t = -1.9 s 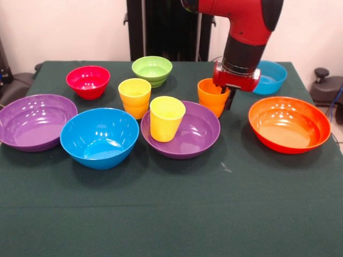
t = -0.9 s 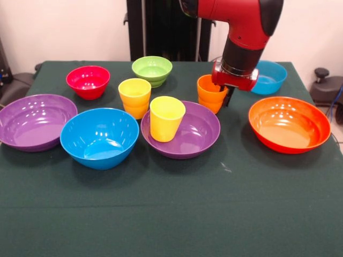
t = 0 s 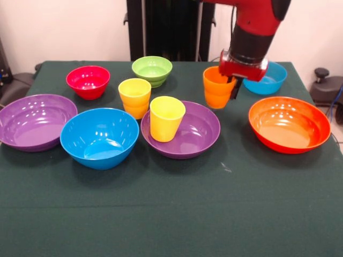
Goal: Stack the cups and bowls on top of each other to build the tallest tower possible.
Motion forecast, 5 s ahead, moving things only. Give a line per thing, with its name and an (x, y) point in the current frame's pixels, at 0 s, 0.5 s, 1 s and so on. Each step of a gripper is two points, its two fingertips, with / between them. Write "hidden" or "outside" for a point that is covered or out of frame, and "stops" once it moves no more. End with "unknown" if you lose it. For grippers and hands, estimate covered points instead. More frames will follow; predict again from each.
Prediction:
orange cup: (219, 87) (231, 66) (234, 62) (232, 72) (229, 80) (225, 81) (220, 82) (219, 90) (214, 97) (208, 102) (202, 103)
gripper: (225, 104)/(225, 104) (238, 90)/(238, 90) (247, 73)/(247, 73) (245, 77)/(245, 77) (243, 90)/(243, 90) (241, 96)/(241, 96) (237, 94)/(237, 94) (233, 98)/(233, 98) (230, 110)/(230, 110) (224, 115)/(224, 115) (218, 116)/(218, 116)

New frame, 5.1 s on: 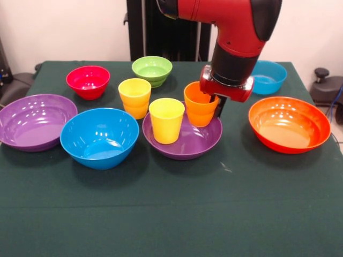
orange cup: (201, 103) (201, 110) (201, 120) (200, 123) (202, 122) (203, 122) (205, 121) (207, 122) stops
light yellow cup: (167, 120) (167, 120) (167, 120) (167, 120) (169, 119) (172, 121) (172, 121) (174, 121) stops
shallow purple bowl: (182, 130) (183, 130) (186, 130) (187, 130) (192, 130) (193, 130) (194, 130) (196, 130) stops
gripper: (214, 117)/(214, 117) (214, 123)/(214, 123) (213, 133)/(213, 133) (212, 137)/(212, 137) (216, 141)/(198, 136) (217, 141)/(199, 137) (221, 136)/(203, 132) (230, 129)/(212, 125) (238, 127)/(220, 124) (241, 122)/(222, 118) (246, 104)/(227, 101)

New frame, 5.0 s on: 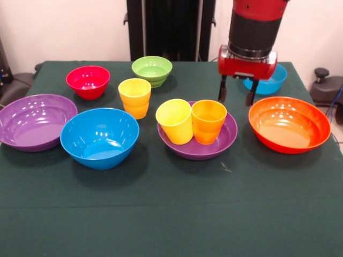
gripper: (246, 104)/(227, 101) (248, 99)/(228, 95) (248, 98)/(228, 95) (246, 94)/(226, 91) (218, 95)/(199, 91) (160, 104)/(141, 98) (128, 101)/(109, 95) (123, 105)/(103, 100) (134, 98)/(114, 95) (149, 81)/(130, 78) (155, 82)/(138, 79)

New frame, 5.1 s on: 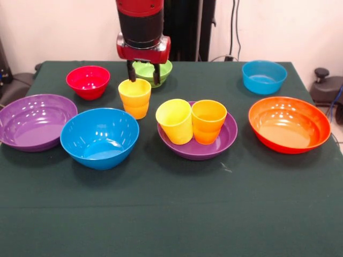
golden yellow ridged cup: (135, 98) (135, 98) (135, 97) (138, 92) (130, 89) (132, 87) (143, 81) (159, 75) (183, 74) (200, 75) (202, 80)
gripper: (155, 84)/(138, 82) (154, 93)/(137, 91) (158, 101)/(142, 99) (157, 100)/(145, 99) (142, 95)/(142, 95) (143, 94)/(143, 94) (156, 87)/(156, 87) (173, 81)/(173, 81) (199, 82)/(199, 82) (216, 82)/(216, 82) (216, 85)/(216, 85)

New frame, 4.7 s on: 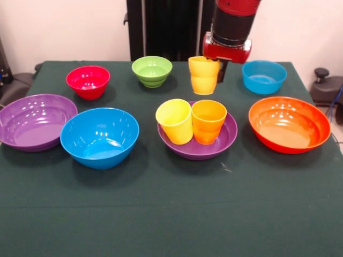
golden yellow ridged cup: (204, 75) (200, 83) (196, 89) (193, 88) (200, 86) (210, 81) (214, 75) (216, 70) (213, 70) (206, 76) (200, 81)
gripper: (218, 82)/(218, 82) (213, 89)/(213, 89) (208, 98)/(208, 98) (205, 98)/(205, 98) (212, 96)/(212, 96) (223, 91)/(223, 91) (229, 84)/(229, 84) (230, 79)/(230, 79) (229, 79)/(229, 79) (219, 85)/(219, 85) (214, 91)/(214, 91)

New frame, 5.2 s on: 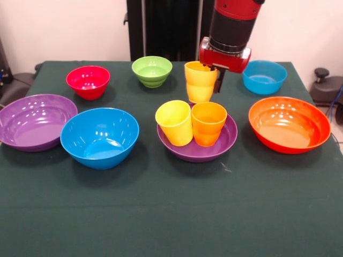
orange cup: (208, 124) (208, 124) (211, 124) (212, 126) (213, 126) (214, 126) (219, 129) (217, 131) stops
light yellow cup: (175, 123) (175, 123) (177, 123) (175, 125) (174, 126) (177, 128) (176, 129) (176, 130) (176, 129) (182, 129) (183, 128)
golden yellow ridged cup: (200, 82) (200, 86) (198, 91) (193, 102) (192, 106) (190, 110) (192, 114) (192, 113) (193, 112) (197, 112) (199, 112)
gripper: (214, 92)/(214, 92) (214, 95)/(214, 95) (211, 104)/(211, 104) (207, 115)/(207, 115) (206, 119)/(206, 119) (206, 123)/(200, 121) (207, 125)/(190, 119) (207, 122)/(190, 117) (212, 104)/(193, 99) (218, 88)/(199, 82) (226, 85)/(207, 80)

